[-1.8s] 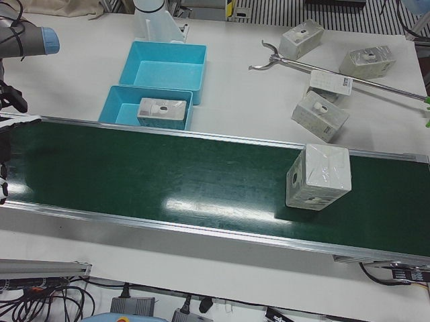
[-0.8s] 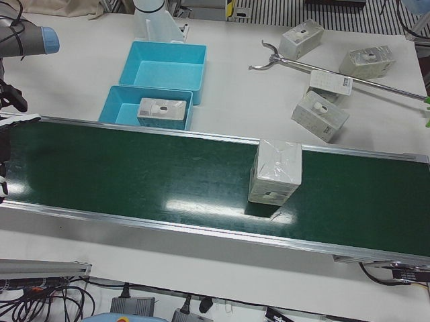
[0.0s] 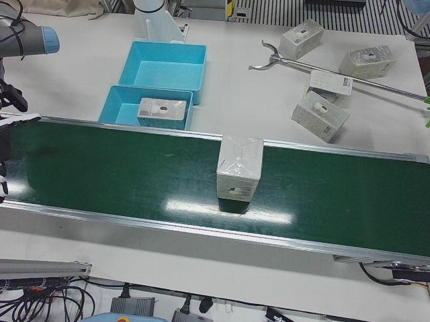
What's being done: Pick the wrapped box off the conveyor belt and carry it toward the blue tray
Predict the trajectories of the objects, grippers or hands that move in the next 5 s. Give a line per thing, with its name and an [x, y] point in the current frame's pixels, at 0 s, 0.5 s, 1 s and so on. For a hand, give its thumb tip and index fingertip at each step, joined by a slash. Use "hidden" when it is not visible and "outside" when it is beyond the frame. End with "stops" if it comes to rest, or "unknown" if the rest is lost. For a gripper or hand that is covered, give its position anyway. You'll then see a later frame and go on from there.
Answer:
large wrapped white box: [239, 168] [216, 166] [193, 163] [171, 161] [151, 158] [131, 156] [111, 154] [92, 151] [73, 148] [58, 144] [43, 139]
wrapped white box: [320, 116] [322, 116] [323, 116] [324, 115] hidden hidden hidden hidden [423, 146] stops
wrapped white box: [368, 63] [368, 63] [368, 63] [371, 62] [392, 55] [412, 49] hidden hidden hidden hidden hidden
wrapped white box: [301, 40] [301, 40] [301, 40] [301, 40] [301, 40] [301, 40] [306, 41] [315, 43] [327, 48] [360, 76] [394, 104]
metal reacher tool with green handle: [343, 78] [343, 78] [343, 78] [343, 78] [343, 78] [343, 78] [343, 78] [343, 78] [344, 78] [354, 82] [363, 85]
five-fingered robot hand: [41, 117]/[3, 201] [42, 115]/[5, 200] [43, 113]/[8, 200] [44, 112]/[10, 199] [45, 113]/[12, 199] [46, 114]/[13, 199] [48, 115]/[17, 198] [51, 115]/[22, 197] [53, 115]/[27, 194] [50, 114]/[29, 179] [47, 114]/[31, 165]
human hand on the right: outside outside outside [343, 96]/[337, 82] outside outside outside outside [331, 53]/[327, 30] [364, 68]/[358, 56] [396, 82]/[390, 82]

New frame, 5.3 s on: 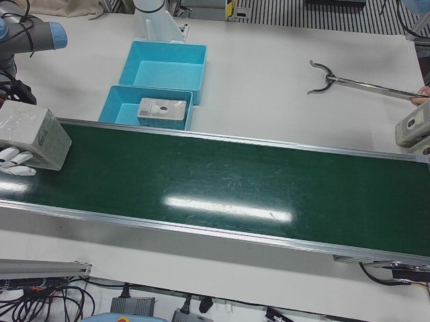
large wrapped white box: [32, 136] [66, 104] [93, 84] [111, 83] [134, 93] [156, 113] [161, 117] stops
wrapped white box: hidden hidden hidden hidden hidden hidden [422, 200] [410, 195] [398, 191] [384, 187] [362, 185]
metal reacher tool with green handle: [370, 87] [361, 76] [353, 71] [350, 77] [348, 80] stops
five-fingered robot hand: [44, 114]/[33, 155] [70, 86]/[65, 122] [92, 67]/[92, 101] [106, 62]/[112, 98] [119, 57]/[120, 103] [121, 56]/[108, 116] [115, 65]/[98, 119] outside outside outside outside
human hand on the right: [418, 93]/[411, 100] outside outside outside outside outside outside outside outside [416, 137]/[409, 144] [427, 125]/[429, 128]

